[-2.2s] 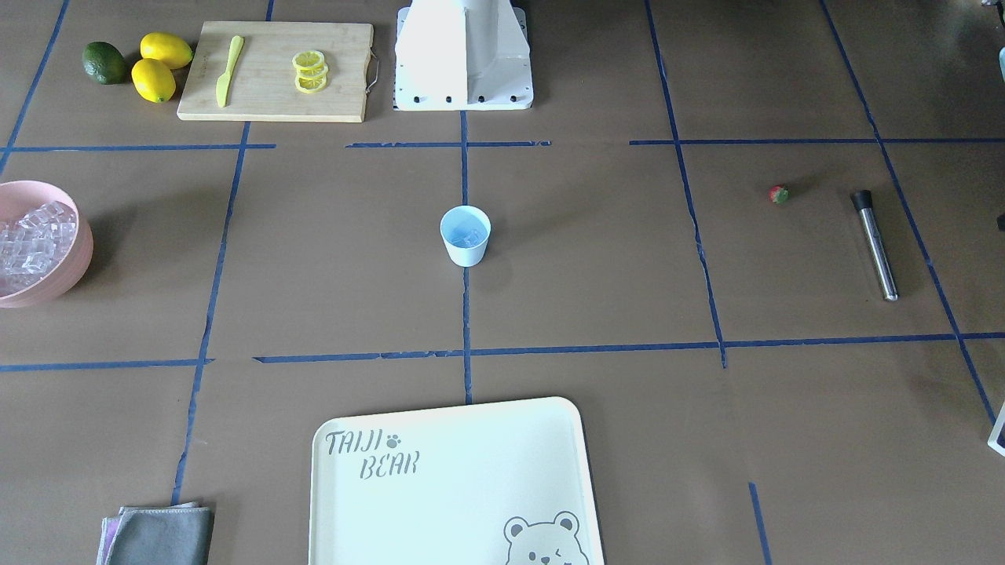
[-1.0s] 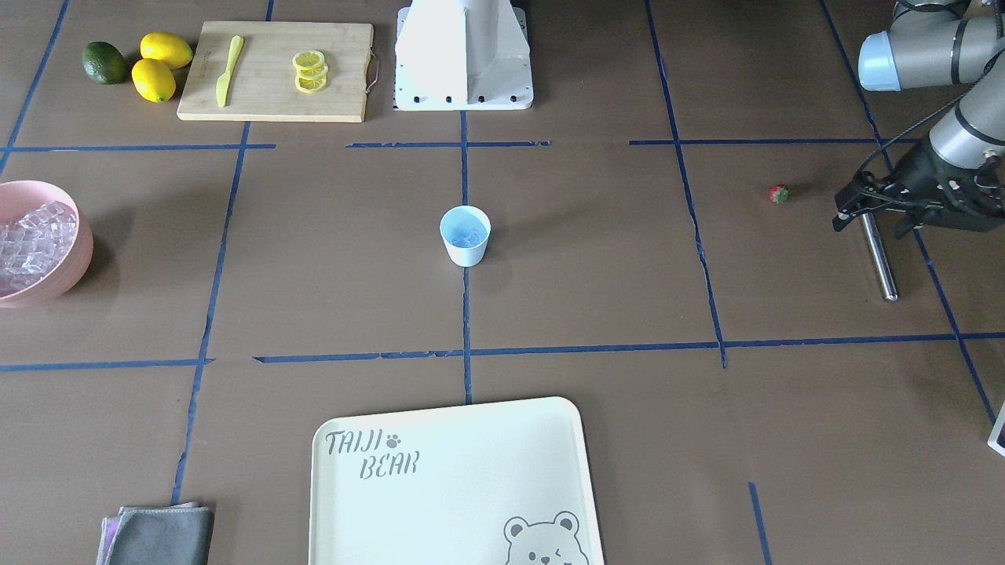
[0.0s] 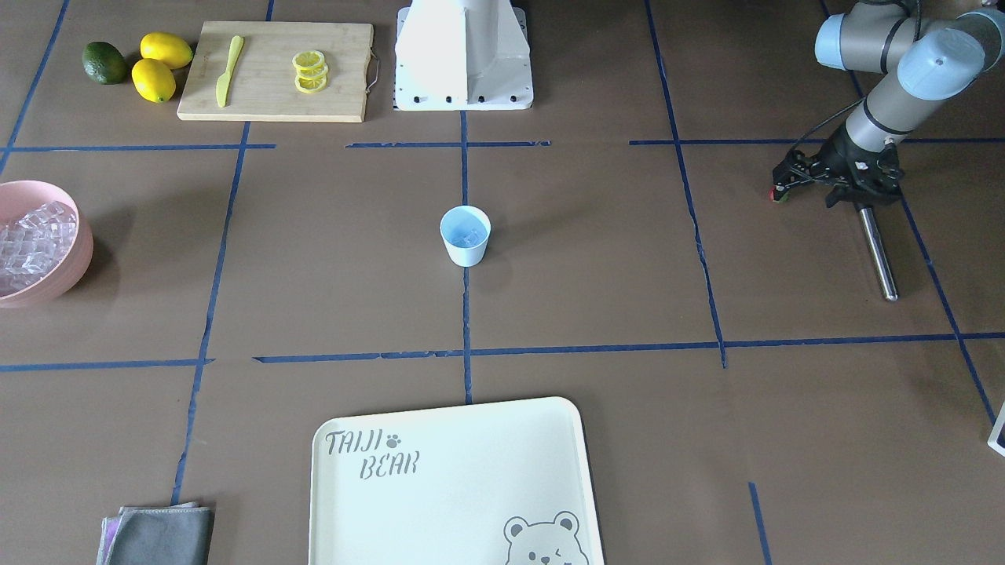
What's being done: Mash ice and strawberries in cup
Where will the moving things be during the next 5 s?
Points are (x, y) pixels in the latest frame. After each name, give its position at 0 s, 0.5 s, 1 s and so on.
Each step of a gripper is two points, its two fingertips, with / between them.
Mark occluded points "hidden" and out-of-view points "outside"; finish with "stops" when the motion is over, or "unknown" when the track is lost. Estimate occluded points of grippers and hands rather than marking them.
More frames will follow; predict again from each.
strawberry: (779, 195) (779, 195) (778, 195) (776, 195) (762, 196) (699, 213) (635, 229) (567, 224) (498, 217) (466, 216) (460, 224)
robot's left gripper: (824, 204)/(776, 197) (803, 195)/(757, 190) (797, 193)/(751, 187) (782, 195)/(761, 193) (771, 199)/(754, 197) (726, 223)/(709, 218) (647, 236)/(627, 231) (570, 220)/(549, 218) (505, 208)/(485, 209) (471, 219)/(451, 222) (479, 215)/(443, 220)

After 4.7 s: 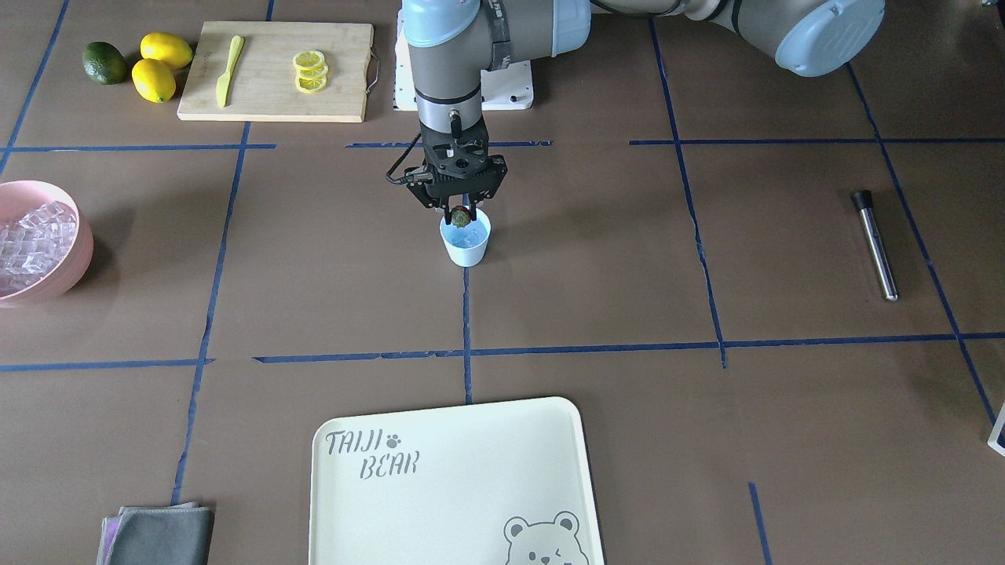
strawberry: (460, 217) (459, 229) (458, 242) stops
steel muddler with black tip: (875, 245) (875, 245) (875, 245) (875, 245) (875, 245) (875, 245) (875, 245) (875, 245) (877, 245) (862, 248) (837, 253)
robot's left gripper: (470, 217)/(451, 221) (492, 208)/(438, 214) (606, 213)/(547, 212) (787, 222)/(722, 217) (949, 223)/(882, 216) (970, 255)/(914, 248) (939, 267)/(890, 264) (912, 266)/(864, 262) (897, 270)/(862, 267) (880, 272)/(864, 270) (842, 282)/(825, 275)

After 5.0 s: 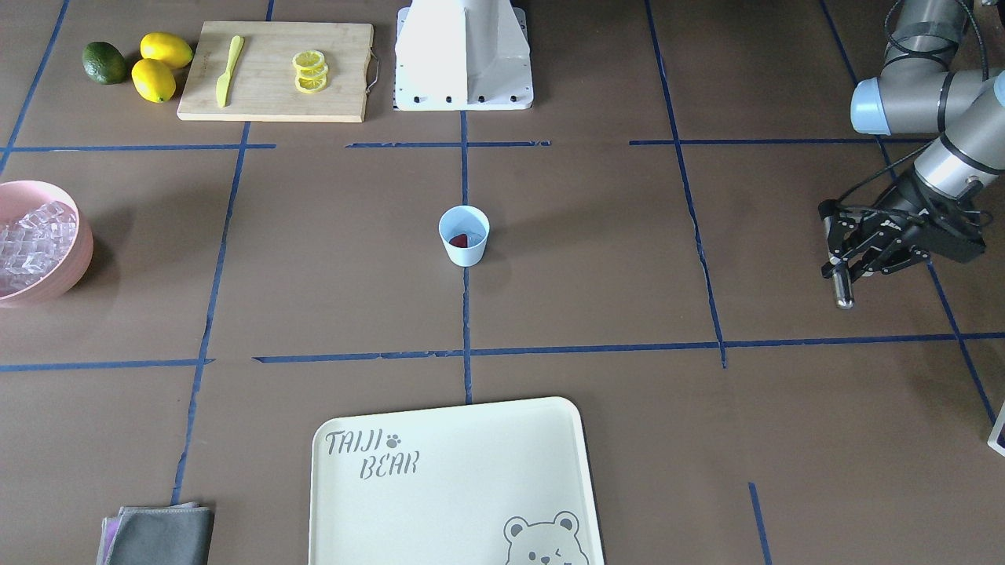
steel muddler with black tip: (837, 253) (714, 219) (591, 186) (469, 153) (443, 160) (444, 172) (450, 185) (456, 198) (453, 195) (466, 197) (488, 202)
robot's left gripper: (842, 282)/(825, 275) (708, 256)/(692, 241) (561, 192)/(548, 173) (456, 163)/(445, 144) (433, 167)/(421, 149) (444, 189)/(432, 173) (449, 200)/(439, 186) (448, 200)/(438, 186) (448, 198)/(437, 184) (440, 168)/(428, 152) (459, 201)/(445, 187)

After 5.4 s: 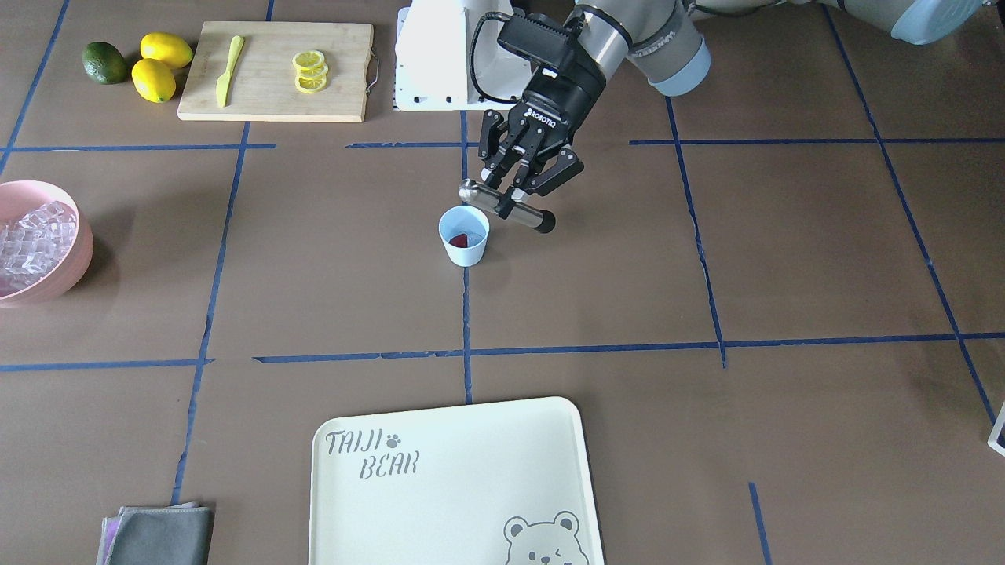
steel muddler with black tip: (507, 207) (617, 227) (726, 247) (837, 241) (935, 230) (922, 239) (910, 248) (899, 255) (891, 259) stops
robot's left gripper: (496, 217)/(479, 207) (570, 226)/(556, 219) (716, 255)/(698, 246) (890, 278)/(866, 273) (941, 260)/(921, 259) (944, 278)/(927, 278) (921, 280)/(905, 281) (912, 281)/(890, 281) (923, 279)/(872, 276) (980, 271)/(924, 263) outside

